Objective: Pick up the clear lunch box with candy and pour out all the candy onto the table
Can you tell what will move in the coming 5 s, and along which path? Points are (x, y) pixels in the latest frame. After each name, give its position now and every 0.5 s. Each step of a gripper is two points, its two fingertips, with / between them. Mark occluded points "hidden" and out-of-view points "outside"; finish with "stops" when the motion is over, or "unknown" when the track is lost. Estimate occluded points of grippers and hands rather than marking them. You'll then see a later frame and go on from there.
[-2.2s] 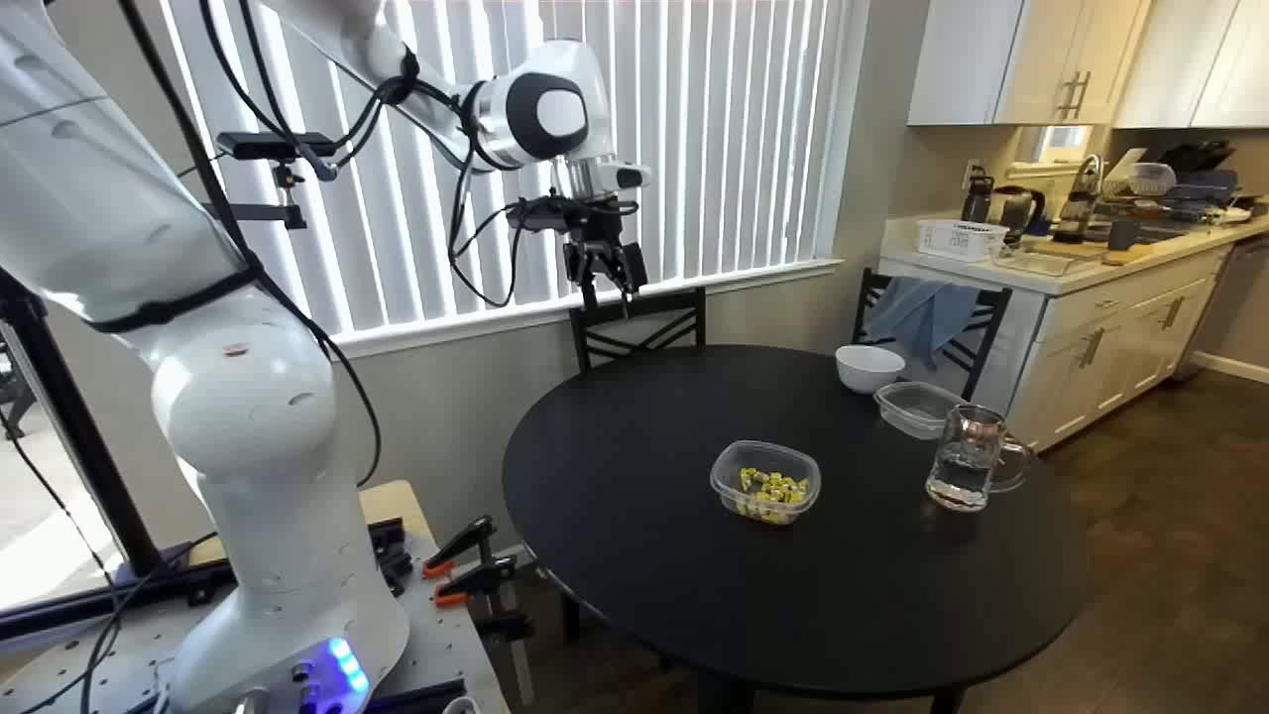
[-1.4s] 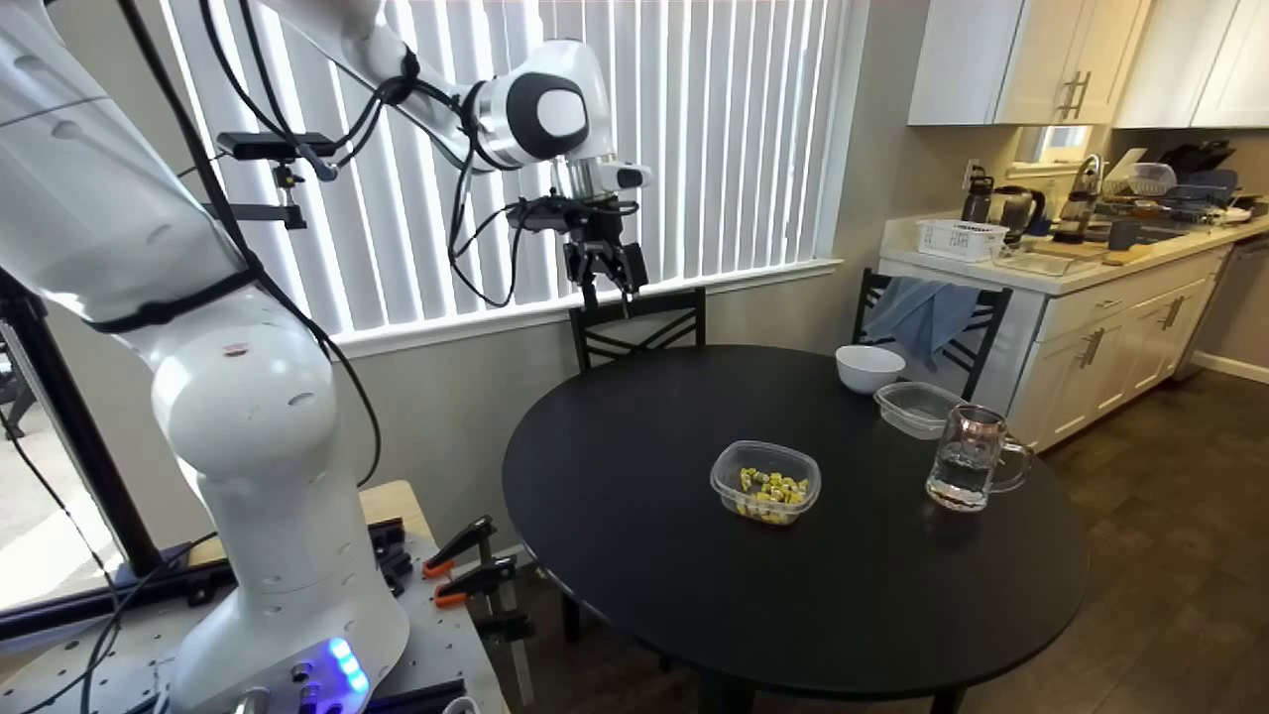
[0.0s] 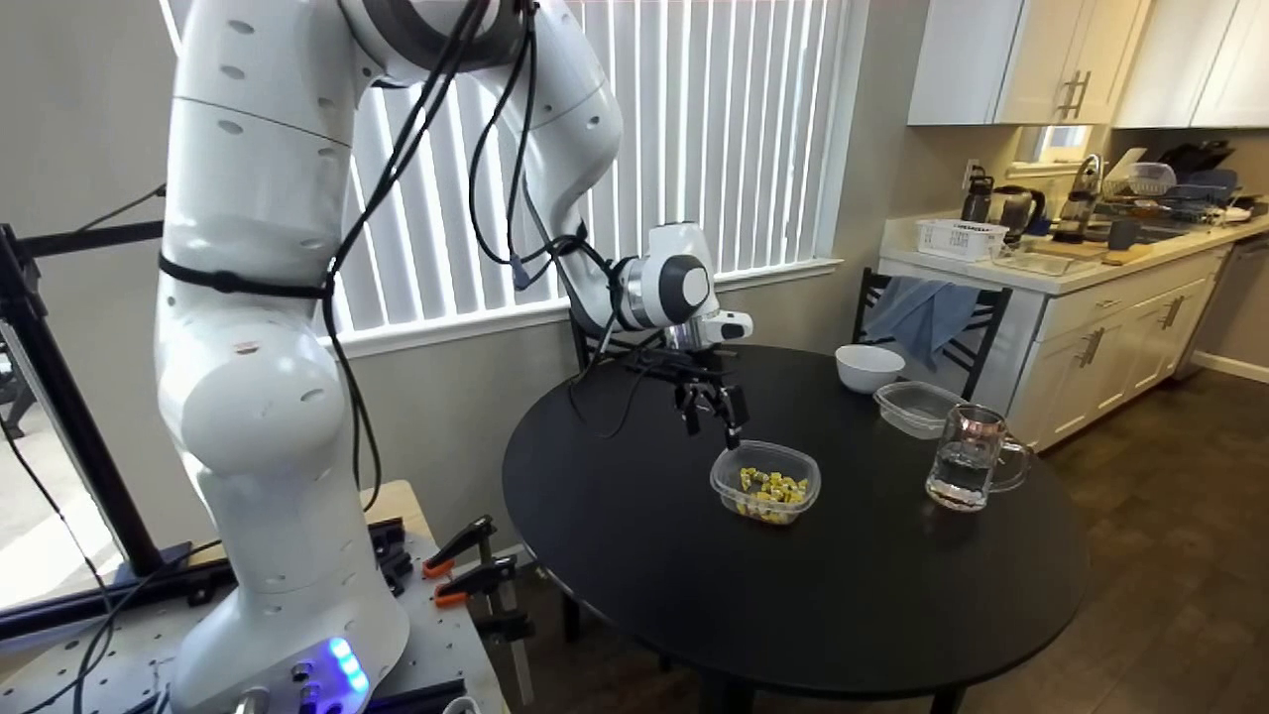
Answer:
clear plastic lunch box: (765, 482) (765, 482) (774, 479) (788, 476) (791, 476) (791, 476) (791, 476) (772, 470) (745, 463) (722, 459) (706, 456)
yellow wrapped candies: (769, 494) (769, 494) (776, 491) (788, 488) (791, 488) (791, 488) (791, 488) (772, 482) (745, 475) (724, 471) (708, 468)
gripper: (732, 447)/(697, 434) (728, 461)/(692, 453) (740, 491)/(709, 487) (745, 463)/(732, 463) (748, 455)/(730, 457) (795, 450)/(757, 460) (788, 457)/(750, 456) (775, 469)/(742, 460) (726, 458)/(695, 442) (698, 463)/(666, 445) (692, 465)/(659, 445)

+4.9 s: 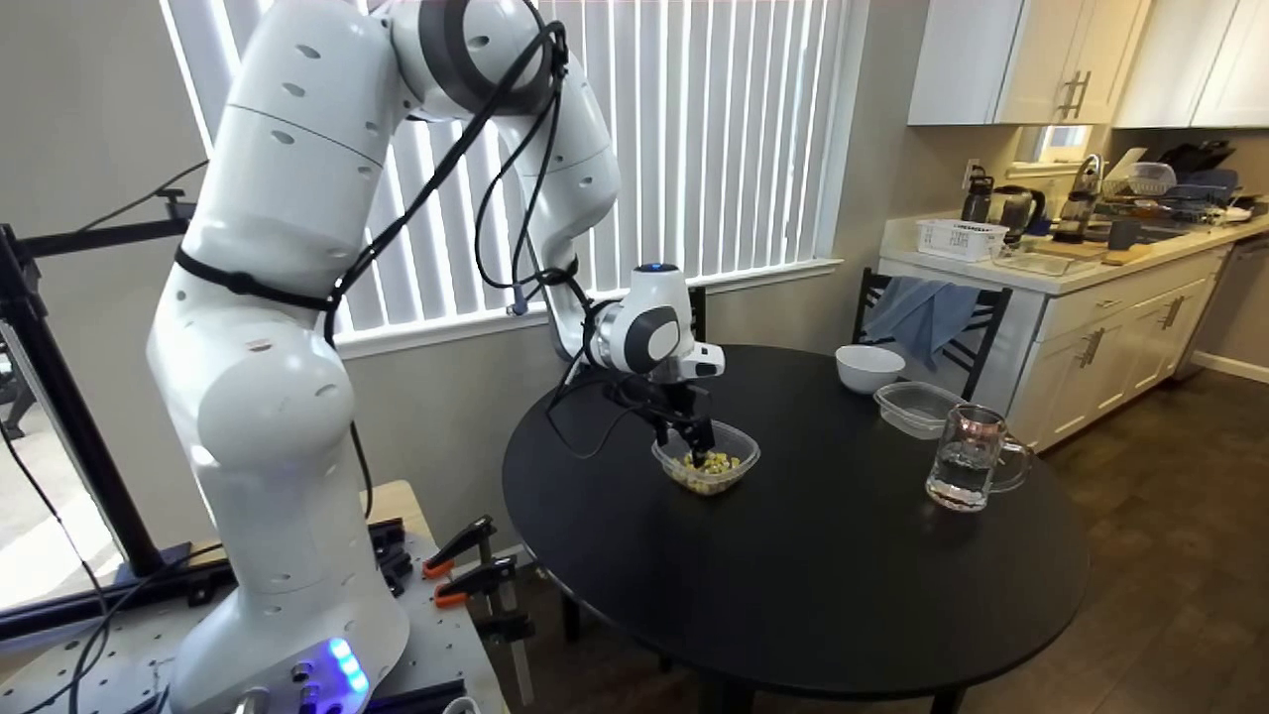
clear plastic lunch box: (706, 456) (706, 456) (706, 456) (706, 456) (706, 456) (706, 456) (709, 457) (716, 457) (726, 427) (744, 359) (748, 309)
yellow wrapped candies: (708, 468) (708, 468) (708, 468) (708, 468) (708, 468) (708, 468) (711, 469) (716, 468) (724, 438) (742, 373) (746, 321)
gripper: (698, 465)/(665, 446) (683, 464)/(649, 444) (720, 432)/(683, 418) (728, 413)/(693, 402) (698, 412)/(667, 398) (691, 442)/(661, 425) (682, 455)/(663, 444) (682, 455)/(677, 452) (699, 414)/(697, 413) (719, 328)/(718, 326) (724, 271)/(723, 269)

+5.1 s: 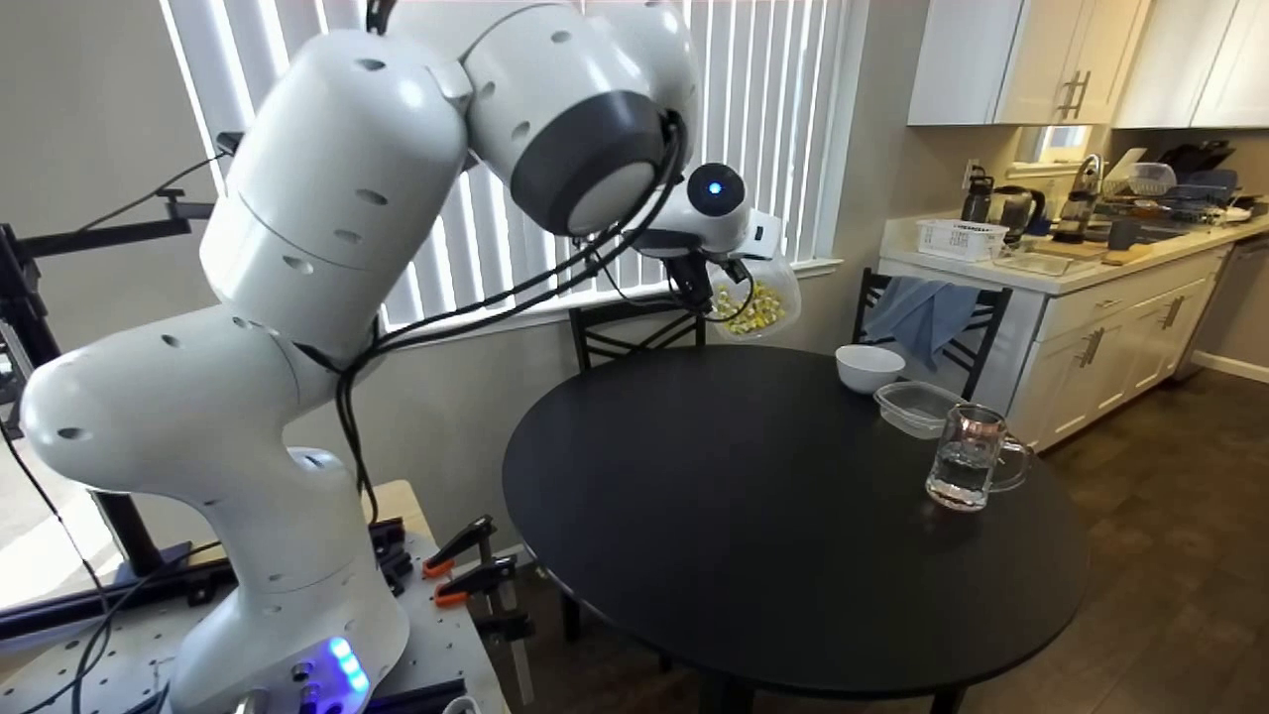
clear plastic lunch box: (749, 296) (736, 332) hidden hidden hidden hidden hidden hidden hidden hidden hidden
yellow wrapped candies: (748, 307) (735, 343) hidden hidden hidden (736, 468) stops
gripper: (726, 263)/(725, 261) (721, 295)/(720, 292) (711, 327)/(710, 324) (712, 321)/(711, 319) (698, 289)/(697, 287) (706, 294)/(704, 292) (710, 291)/(709, 289) (711, 269)/(709, 267) (715, 239)/(713, 237) (744, 172)/(742, 171) (731, 237)/(730, 235)

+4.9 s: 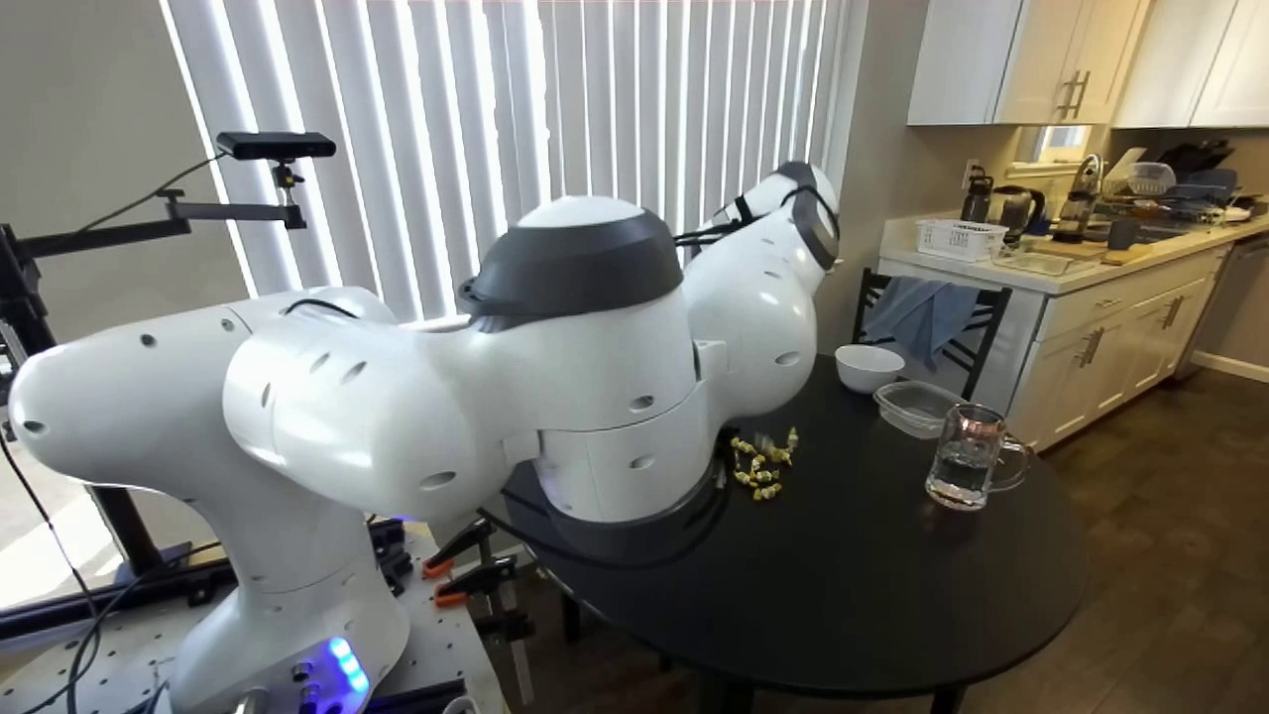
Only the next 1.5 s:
gripper: (737, 219)/(735, 217) (708, 288)/(706, 287) (704, 298)/(703, 296) (700, 324)/(698, 322)

